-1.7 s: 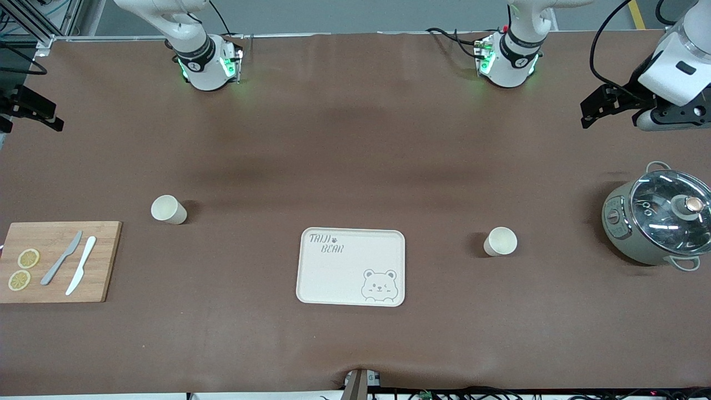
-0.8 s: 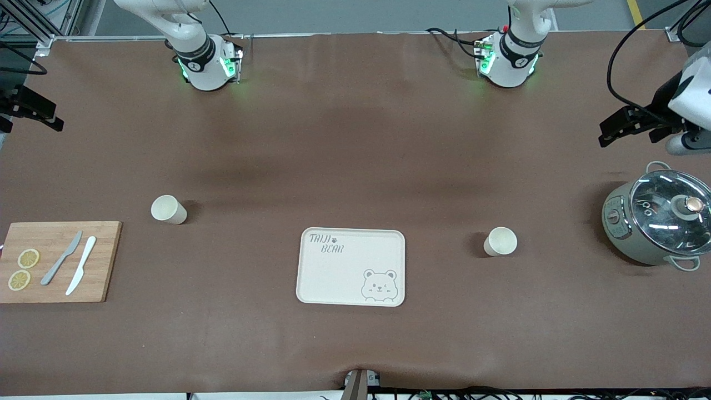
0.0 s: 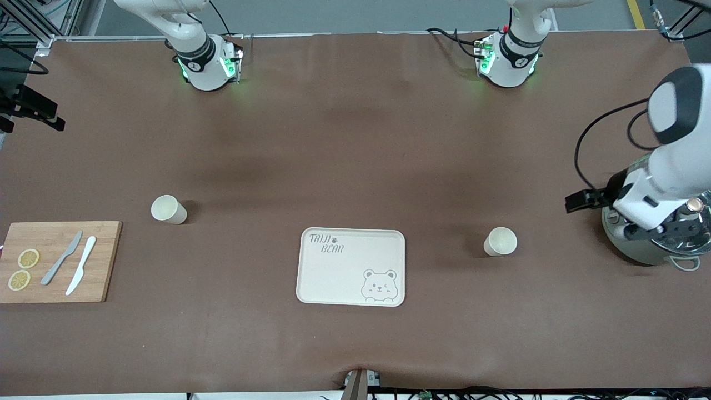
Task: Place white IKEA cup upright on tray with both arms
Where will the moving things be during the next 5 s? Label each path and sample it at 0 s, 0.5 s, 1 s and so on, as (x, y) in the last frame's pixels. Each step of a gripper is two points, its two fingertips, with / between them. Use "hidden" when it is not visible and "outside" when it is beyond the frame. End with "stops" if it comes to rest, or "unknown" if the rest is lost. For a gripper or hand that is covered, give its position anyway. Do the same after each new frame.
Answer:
white cup: (500, 241) (500, 241) (500, 241) (500, 241) (496, 238) (478, 244) (447, 247) (415, 250) (384, 253) stops
robot's left gripper: (569, 209)/(608, 206) (524, 231)/(556, 229) (496, 237)/(522, 237) (500, 237)/(513, 237) (504, 238)/(505, 238) (488, 244)/(489, 244) (442, 250)/(443, 249) (400, 253)/(401, 253) (386, 249)/(395, 246) (406, 267)/(434, 254) (469, 277)/(503, 264)
robot's right gripper: (15, 128)/(62, 127) (15, 128)/(62, 126) (16, 129)/(62, 128) (19, 134)/(64, 132) (32, 151)/(76, 150) (65, 190)/(103, 190) (89, 199)/(122, 201) (121, 202)/(149, 205) (141, 201)/(158, 204) (152, 204)/(159, 206) (161, 205)/(161, 206)

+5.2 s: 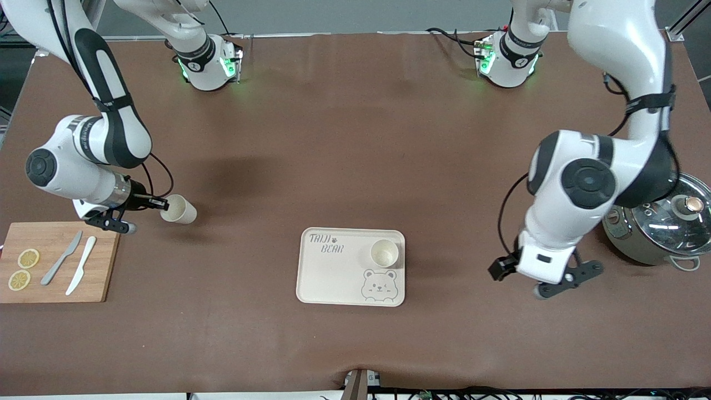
white cup: (179, 209) (202, 220) (241, 233) (289, 243) (312, 245) (317, 248) stops
robot's left gripper: (498, 277)/(533, 261) (556, 264)/(596, 251) (595, 246)/(639, 237) (620, 224)/(665, 217) (619, 191)/(664, 187) (598, 169)/(643, 167) (595, 156)/(640, 155) stops
robot's right gripper: (167, 205)/(167, 205) (180, 213)/(181, 213) (235, 227)/(236, 227) (281, 234)/(282, 235) (307, 240)/(308, 240) (313, 243)/(313, 244) (307, 242)/(317, 249) (288, 227)/(313, 247) (242, 219)/(269, 240) (179, 205)/(213, 220) (93, 196)/(132, 200)

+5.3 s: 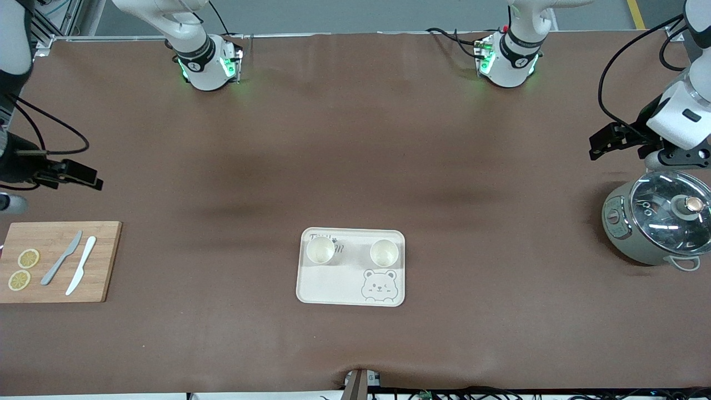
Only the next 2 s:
robot's right gripper: (61, 184)/(100, 186) (38, 152)/(81, 152) (29, 140)/(74, 139) (21, 140)/(68, 138) (20, 140)/(67, 137)

